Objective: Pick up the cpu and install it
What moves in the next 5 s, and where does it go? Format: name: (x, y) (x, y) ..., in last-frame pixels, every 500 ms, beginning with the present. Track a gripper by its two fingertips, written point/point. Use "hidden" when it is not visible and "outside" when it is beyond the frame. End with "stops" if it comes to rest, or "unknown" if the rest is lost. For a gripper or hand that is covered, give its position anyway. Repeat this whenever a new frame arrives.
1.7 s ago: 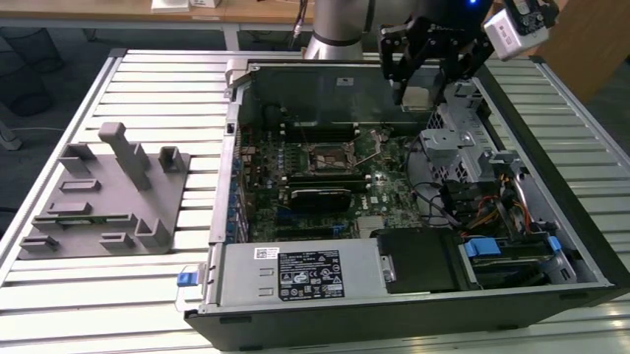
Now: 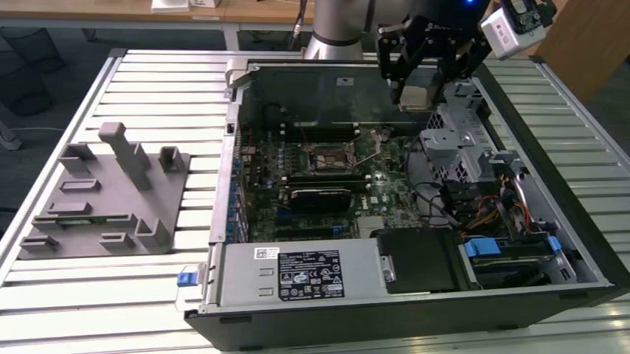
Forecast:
silver square CPU: (414, 98) (412, 99) (407, 100) (400, 101) (391, 103) (382, 105) (373, 107) (364, 109) (357, 111) (351, 113) (346, 116)
gripper: (423, 110)/(393, 110) (423, 110)/(392, 110) (417, 111)/(386, 111) (409, 113)/(379, 113) (400, 116)/(370, 116) (391, 119)/(361, 119) (383, 120)/(353, 120) (374, 120)/(345, 120) (368, 122)/(339, 123) (362, 124)/(334, 124) (357, 125)/(330, 125)

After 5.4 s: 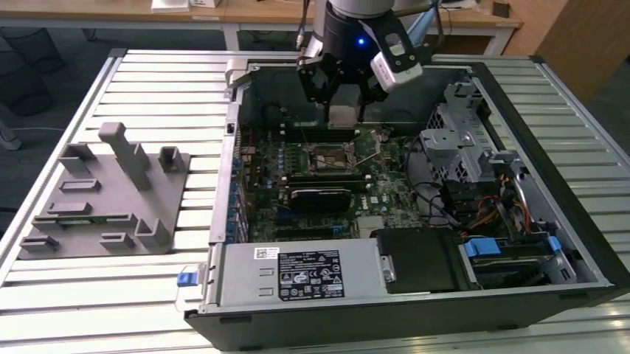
silver square CPU: (343, 117) (340, 120) (338, 123) (337, 126) stops
gripper: (354, 126)/(327, 127) (352, 130)/(325, 130) (350, 133)/(324, 133) (348, 133)/(322, 134) (347, 135)/(321, 136) stops

